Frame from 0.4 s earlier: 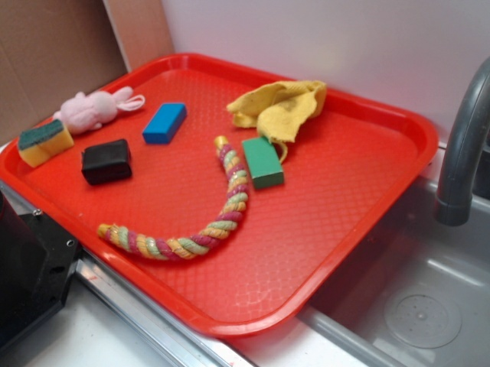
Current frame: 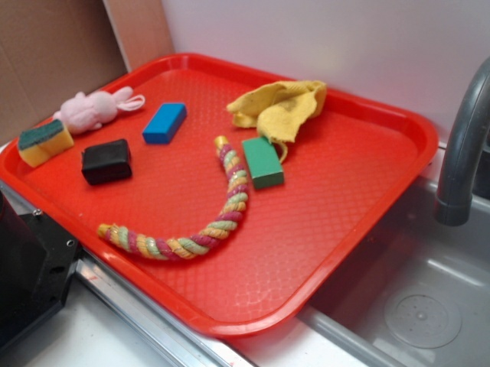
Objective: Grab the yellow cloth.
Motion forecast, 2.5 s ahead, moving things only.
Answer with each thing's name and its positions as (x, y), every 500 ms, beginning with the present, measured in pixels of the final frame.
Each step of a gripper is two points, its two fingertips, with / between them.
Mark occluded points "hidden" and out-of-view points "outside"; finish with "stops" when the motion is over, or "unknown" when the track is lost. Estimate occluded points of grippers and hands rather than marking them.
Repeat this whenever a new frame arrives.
yellow cloth: (279, 109) (279, 109) (279, 109) (280, 111) (281, 113) (212, 109)
robot's right gripper: outside (151, 53)/(187, 81) (243, 74)/(278, 101) (285, 101)/(318, 128) (283, 108)/(304, 125) (186, 96)/(197, 101)

